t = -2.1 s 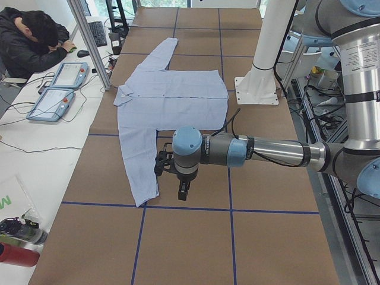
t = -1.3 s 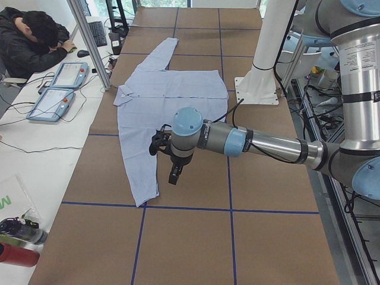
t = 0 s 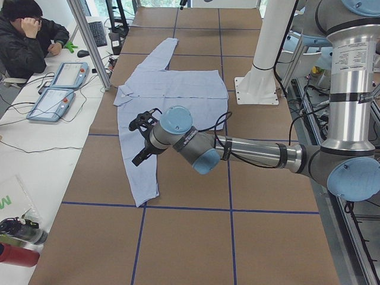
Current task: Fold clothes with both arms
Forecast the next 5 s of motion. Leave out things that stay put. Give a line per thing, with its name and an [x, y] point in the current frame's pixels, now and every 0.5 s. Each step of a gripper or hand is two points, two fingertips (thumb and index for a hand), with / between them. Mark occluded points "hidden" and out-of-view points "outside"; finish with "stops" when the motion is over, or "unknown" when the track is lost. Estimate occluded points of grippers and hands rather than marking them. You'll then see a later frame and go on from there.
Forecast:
hand on the left: [27, 20]/[37, 21] [26, 21]/[30, 17] [24, 21]/[23, 13] [23, 21]/[18, 11] [20, 21]/[16, 11] [18, 21]/[14, 11] [15, 22]/[12, 11] [11, 25]/[8, 13] [6, 28]/[4, 15] [30, 36]/[31, 28] [60, 44]/[64, 44]
robot's right gripper: [182, 10]/[181, 6] [176, 30]/[177, 25] [175, 38]/[177, 34] [173, 44]/[174, 39] [173, 43]/[175, 38] [174, 42]/[176, 37] [174, 42]/[175, 38] [174, 42]/[176, 38] [174, 42]/[175, 40] [173, 40]/[173, 40] [163, 42]/[163, 42]

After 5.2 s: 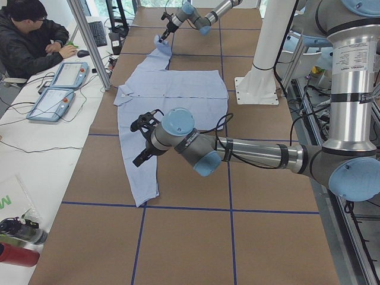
hand on the right: [49, 45]/[46, 50] [48, 34]/[45, 36] [47, 23]/[44, 21] [46, 14]/[43, 8] [44, 12]/[40, 6] [41, 10]/[36, 4] [41, 10]/[36, 4] [41, 11]/[36, 5] [42, 11]/[36, 5] [44, 9]/[40, 4] [47, 8]/[44, 3]
robot's left gripper: [138, 162]/[155, 149] [138, 163]/[155, 149] [139, 163]/[155, 150] [139, 164]/[155, 150] [139, 164]/[155, 151] [139, 165]/[155, 151] [139, 165]/[155, 151] [137, 164]/[153, 151] [141, 173]/[156, 159] [141, 191]/[152, 175] [146, 199]/[154, 182]
robot's right gripper: [156, 44]/[156, 44] [147, 49]/[147, 49] [147, 62]/[147, 62] [152, 77]/[152, 77] [155, 84]/[155, 84] [156, 85]/[156, 85] [153, 84]/[158, 79] [145, 71]/[153, 63] [152, 47]/[155, 40] [165, 21]/[164, 15] [169, 11]/[168, 5]

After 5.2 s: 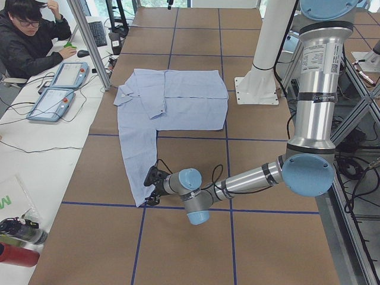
light blue shirt: [163, 113] [163, 113] [163, 113] [163, 113] [163, 113] [163, 112] [164, 110] [166, 107] [168, 104] [169, 101] [171, 100]
hand on the right: [48, 7]/[46, 3] [48, 9]/[45, 5] [47, 11]/[45, 8] [47, 13]/[44, 10] [47, 15]/[44, 11] [46, 17]/[43, 11] [48, 19]/[44, 13] [51, 20]/[48, 14] [54, 21]/[51, 16] stops
robot's left gripper: [147, 199]/[154, 182] [150, 199]/[154, 184] [151, 199]/[154, 186] [151, 199]/[154, 187] [151, 199]/[153, 190] [153, 193]/[153, 191] [151, 170]/[151, 170] [147, 129]/[147, 129] [150, 93]/[151, 93] [159, 71]/[159, 71] [165, 71]/[166, 71]

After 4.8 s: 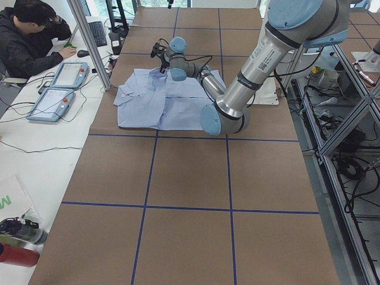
robot's left gripper: [163, 70]/[163, 70] [169, 72]/[170, 71] [174, 72]/[177, 64] [183, 71]/[189, 61] [196, 78]/[201, 65] [206, 102]/[208, 89] [212, 113]/[213, 100] [213, 114]/[213, 100] [212, 124]/[215, 113] [213, 130]/[215, 118] [215, 131]/[216, 122]
robot's right gripper: [169, 10]/[169, 3] [169, 10]/[169, 3] [169, 10]/[169, 4] [178, 23]/[179, 18] [200, 41]/[203, 36] [206, 45]/[209, 40] stops

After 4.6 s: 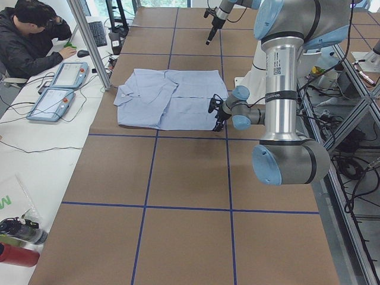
hand on the right: [55, 21]/[51, 17] [55, 21]/[51, 17] [55, 21]/[51, 17] [55, 21]/[51, 17] [54, 20]/[50, 15] [53, 19]/[48, 12] [52, 17]/[46, 9] [50, 15]/[46, 7] [48, 13]/[47, 5] stops
robot's left gripper: [214, 130]/[216, 119] [215, 131]/[216, 122] [215, 131]/[217, 123] [217, 131]/[218, 124] [219, 130]/[220, 125] [220, 125]/[220, 125] [222, 117]/[222, 117] stops
robot's right gripper: [207, 45]/[209, 40] [207, 45]/[209, 40] [207, 45]/[209, 40] [207, 45]/[209, 40] [207, 45]/[209, 40] [207, 45]/[209, 40] [211, 48]/[213, 43] [216, 58]/[217, 54] [215, 67]/[216, 63] [215, 70]/[216, 66] [216, 71]/[217, 68]

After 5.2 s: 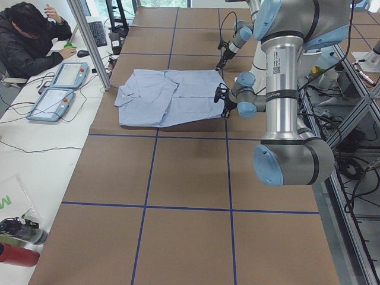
light blue shirt: [170, 97] [170, 97] [170, 97] [170, 97] [171, 96] [173, 94] [185, 89] [184, 91] [180, 95] [178, 97] [175, 98]
hand on the right: [46, 12]/[46, 5] [48, 19]/[47, 14] [48, 22]/[46, 16] [47, 23]/[45, 18] [47, 20]/[44, 14] [46, 17]/[42, 10] stops
robot's left gripper: [222, 116]/[222, 116] [222, 116]/[222, 116] [222, 116]/[222, 116] [222, 116]/[222, 116] [222, 115]/[222, 115] [226, 104]/[226, 104] [235, 81]/[235, 81] [218, 82]/[218, 82] [190, 93]/[190, 93] [173, 97]/[173, 97] [168, 106]/[168, 106]
robot's right gripper: [216, 71]/[217, 68] [217, 72]/[217, 69] [217, 72]/[217, 70] [217, 73]/[217, 71] [216, 72]/[216, 72] [217, 57]/[217, 57] [222, 36]/[222, 36] [216, 35]/[216, 35] [197, 42]/[197, 41] [179, 47]/[179, 47] [168, 56]/[168, 56]

